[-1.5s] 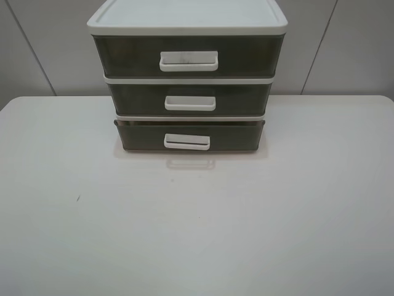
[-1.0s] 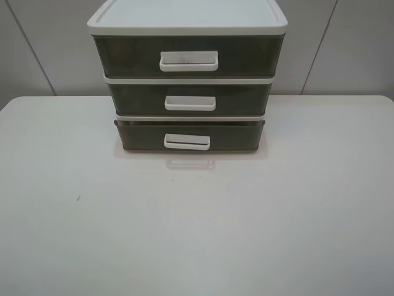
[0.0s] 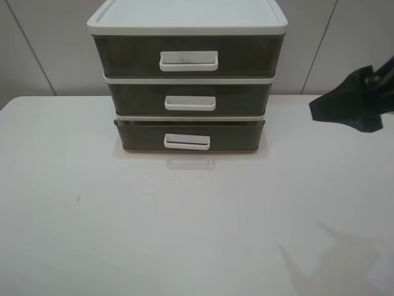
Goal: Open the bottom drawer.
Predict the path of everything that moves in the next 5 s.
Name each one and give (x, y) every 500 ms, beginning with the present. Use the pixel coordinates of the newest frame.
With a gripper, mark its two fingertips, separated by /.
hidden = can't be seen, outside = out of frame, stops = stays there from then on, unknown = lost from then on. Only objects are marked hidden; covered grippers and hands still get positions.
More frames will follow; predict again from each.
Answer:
translucent brown drawer with white handle: (190, 132) (190, 132) (190, 132) (190, 132) (190, 132) (190, 132) (190, 132) (190, 132) (189, 133) (188, 141) (187, 151)
black robot gripper: (311, 112)/(346, 105) (263, 140)/(289, 116) (214, 168)/(232, 127) (188, 179)/(200, 134) (190, 169)/(198, 134) (191, 154)/(196, 138) (190, 149)/(191, 141) (189, 149)/(191, 141) (188, 150)/(190, 142) (186, 165)/(188, 157) (185, 184)/(187, 176)

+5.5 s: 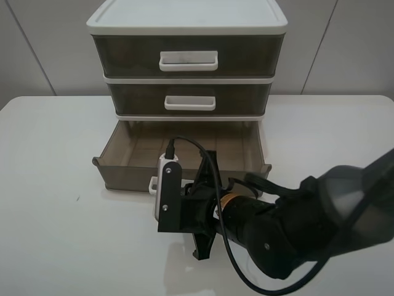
black robot gripper: (177, 195)/(179, 187) (182, 204)/(184, 191) (182, 212)/(187, 182) (182, 205)/(197, 147) (219, 133)/(245, 86) (334, 106)/(361, 91) outside outside outside outside outside

